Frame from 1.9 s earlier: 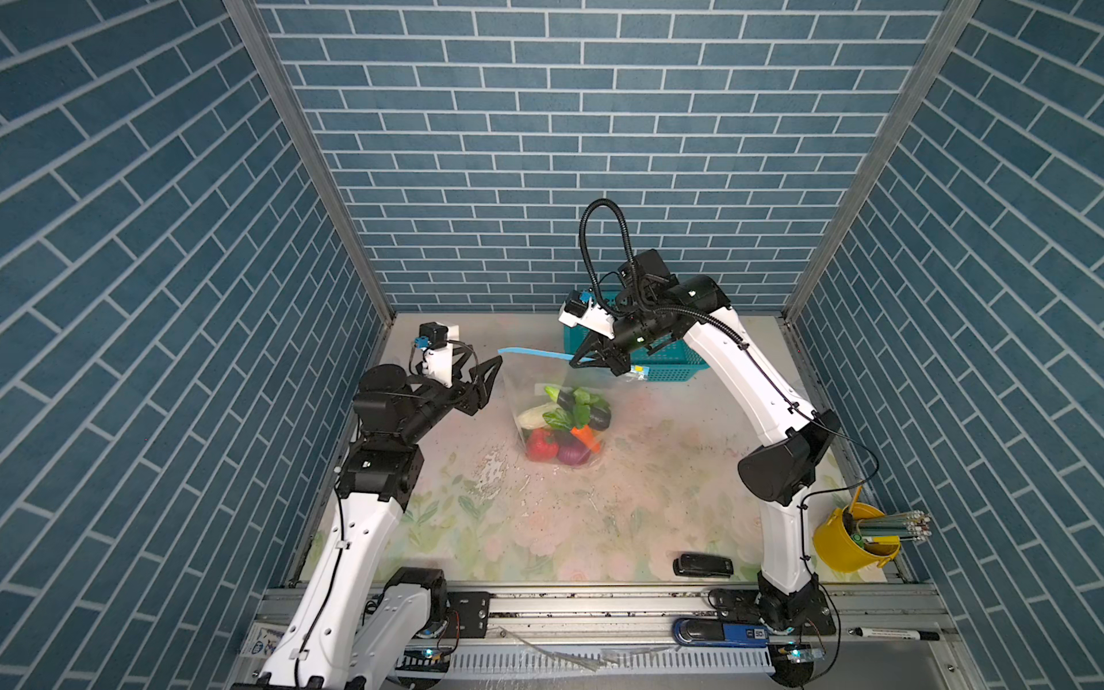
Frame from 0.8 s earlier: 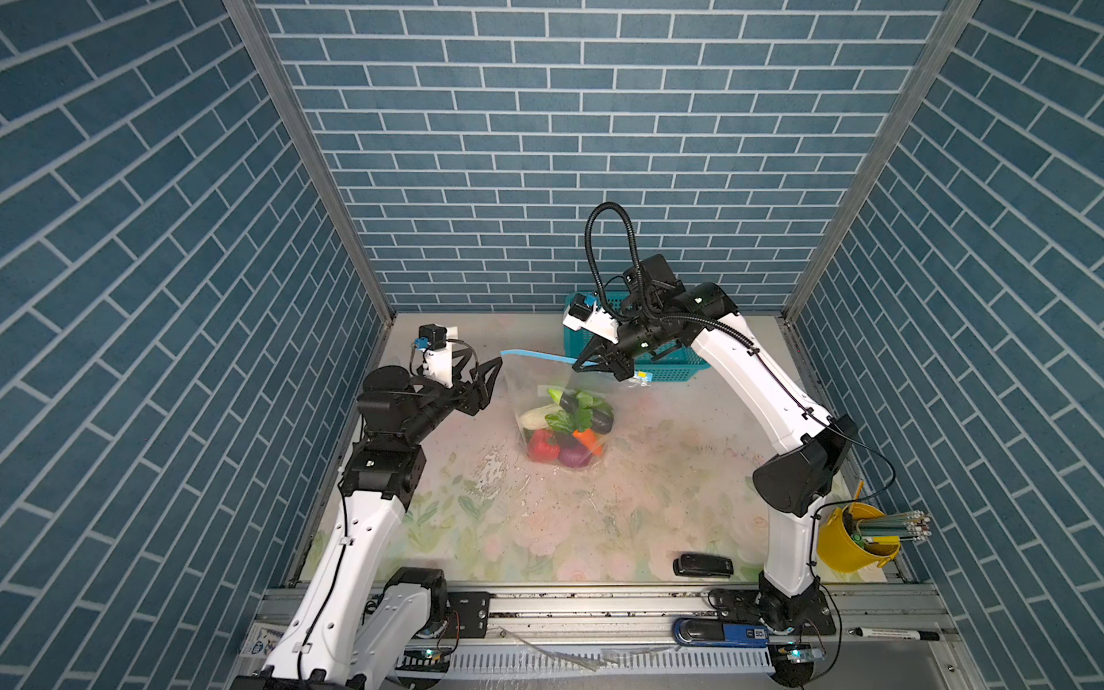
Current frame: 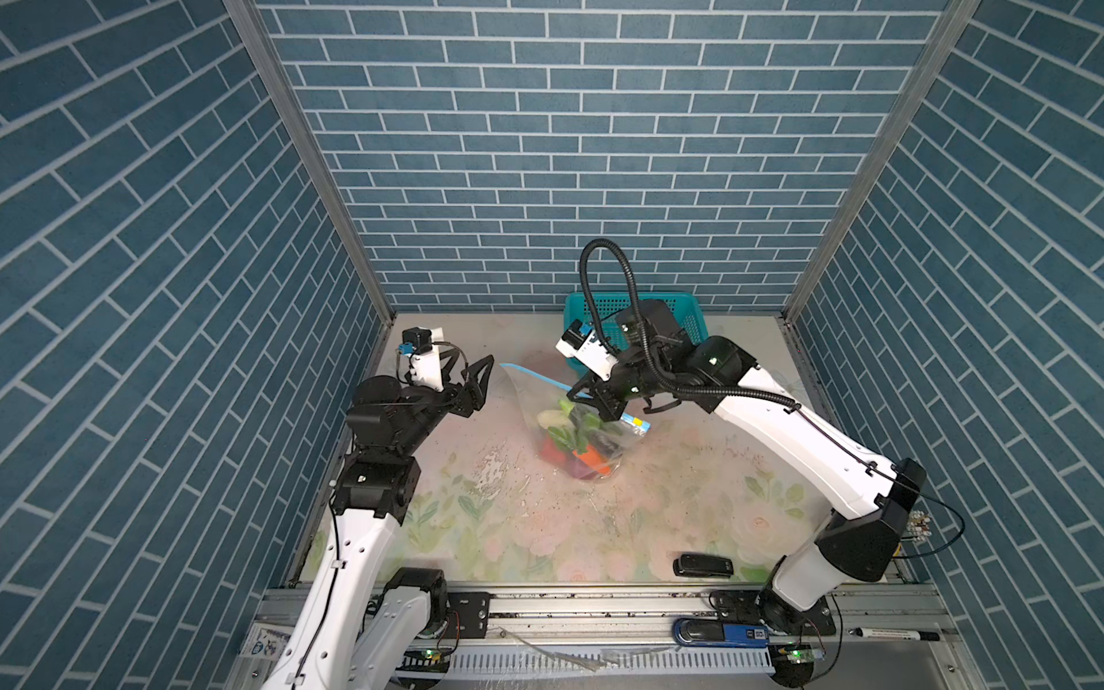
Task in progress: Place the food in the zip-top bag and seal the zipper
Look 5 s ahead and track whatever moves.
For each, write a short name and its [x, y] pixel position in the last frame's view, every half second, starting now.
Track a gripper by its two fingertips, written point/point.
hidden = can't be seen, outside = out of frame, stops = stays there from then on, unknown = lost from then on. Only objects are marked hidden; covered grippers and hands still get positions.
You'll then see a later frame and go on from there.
clear zip-top bag of toy vegetables: [574, 426] [533, 461] [528, 445] [543, 445] [558, 446] [569, 449] [577, 453] [587, 455] [594, 457] stops
robot's left gripper: [460, 350]/[492, 358] [450, 366]/[484, 370] [453, 379]/[486, 382] [457, 396]/[489, 396] [460, 403]/[490, 400] [465, 411]/[495, 407] [484, 440]/[510, 432] stops
robot's right gripper: [570, 396]/[570, 395] [526, 401]/[527, 401] [565, 403]/[565, 403] [594, 407]/[594, 407] [622, 421]/[622, 421] [639, 435]/[639, 435] [642, 442]/[643, 442] [652, 455]/[652, 455] [654, 455]/[657, 456] [664, 457]/[670, 459] [669, 460]/[675, 462]

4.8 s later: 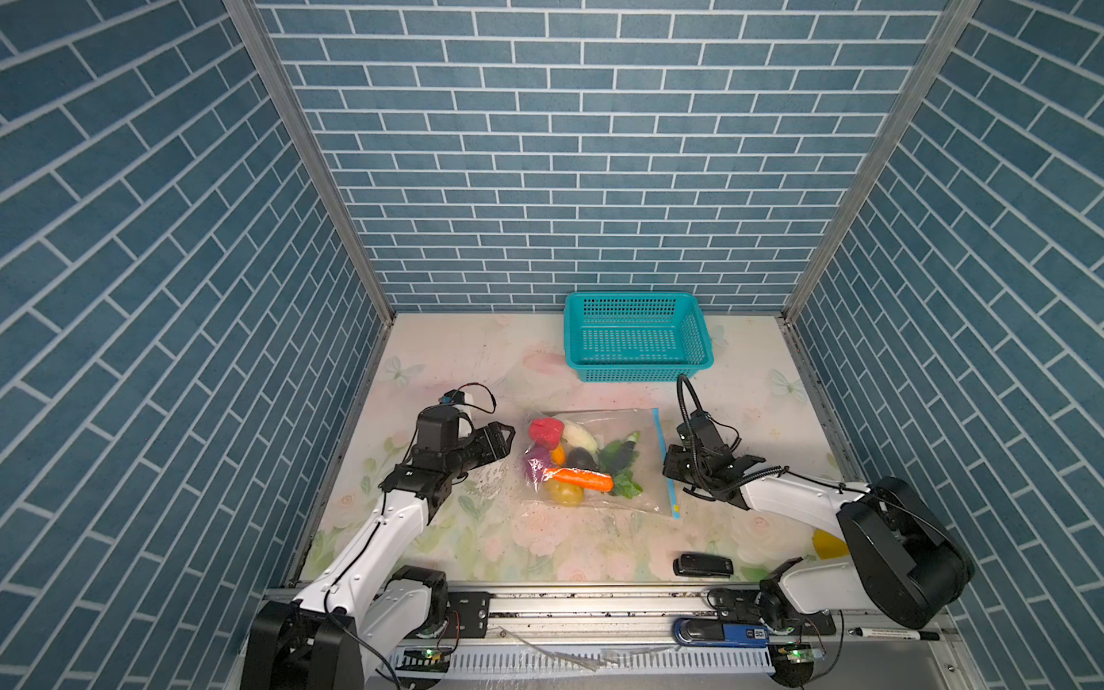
robot's left gripper: [489, 440]/[514, 431] [488, 440]/[513, 431] [458, 429]/[497, 422] [439, 433]/[484, 434] [433, 419]/[476, 422] [431, 405]/[474, 406] stops
robot's right gripper: [668, 460]/[673, 461] [671, 460]/[678, 462] [697, 409]/[708, 408] [712, 423]/[740, 418] [723, 421]/[757, 415] [726, 410]/[762, 409] [737, 408]/[771, 410] [738, 412]/[768, 414] [736, 412]/[764, 413] [726, 409]/[765, 410] [726, 410]/[765, 410]

